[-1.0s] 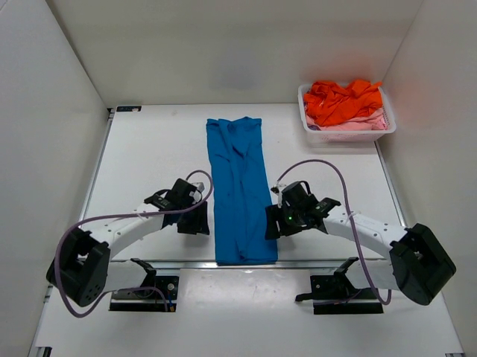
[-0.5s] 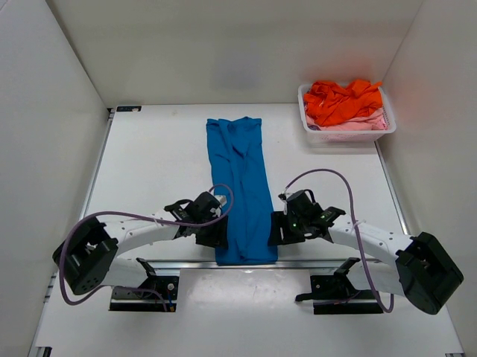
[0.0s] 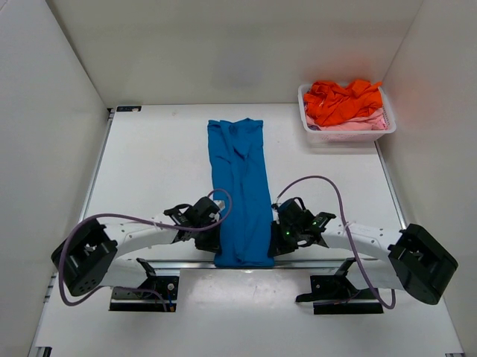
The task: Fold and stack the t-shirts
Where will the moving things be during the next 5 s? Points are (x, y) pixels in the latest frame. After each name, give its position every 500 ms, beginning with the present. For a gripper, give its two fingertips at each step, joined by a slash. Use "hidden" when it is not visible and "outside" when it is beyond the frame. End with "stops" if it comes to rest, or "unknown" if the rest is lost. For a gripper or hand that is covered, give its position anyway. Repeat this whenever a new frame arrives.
blue t-shirt: (241, 193) (239, 196) (236, 174) (236, 170) (236, 169) (236, 168) (235, 171) (235, 177) (234, 171) stops
robot's left gripper: (220, 251)/(220, 251) (211, 254)/(211, 254) (211, 210)/(211, 210) (199, 172)/(210, 168) (198, 215)/(210, 211) (209, 205)/(209, 205) (207, 181)/(207, 181) (201, 233)/(201, 233) (206, 148)/(209, 146) (191, 160)/(208, 151) (215, 163)/(217, 163)
robot's right gripper: (268, 255)/(268, 255) (269, 256)/(269, 256) (262, 216)/(262, 216) (263, 166)/(274, 167) (265, 209)/(277, 210) (261, 210)/(261, 210) (260, 192)/(260, 192) (263, 242)/(263, 242) (260, 144)/(265, 145) (264, 151)/(279, 153) (282, 156)/(296, 158)

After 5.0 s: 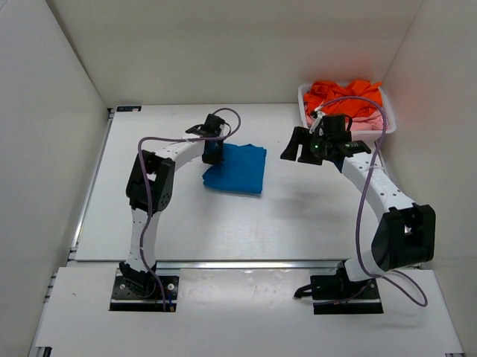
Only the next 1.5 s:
blue t-shirt: (236, 169) (183, 148) (149, 134) (149, 126)
robot's left gripper: (216, 163)/(216, 163) (162, 143)/(163, 143) (126, 131)/(128, 131) (118, 118)/(124, 118)
robot's right gripper: (283, 156)/(296, 158) (283, 154)/(294, 156) (276, 145)/(287, 147) (266, 150)/(278, 151)

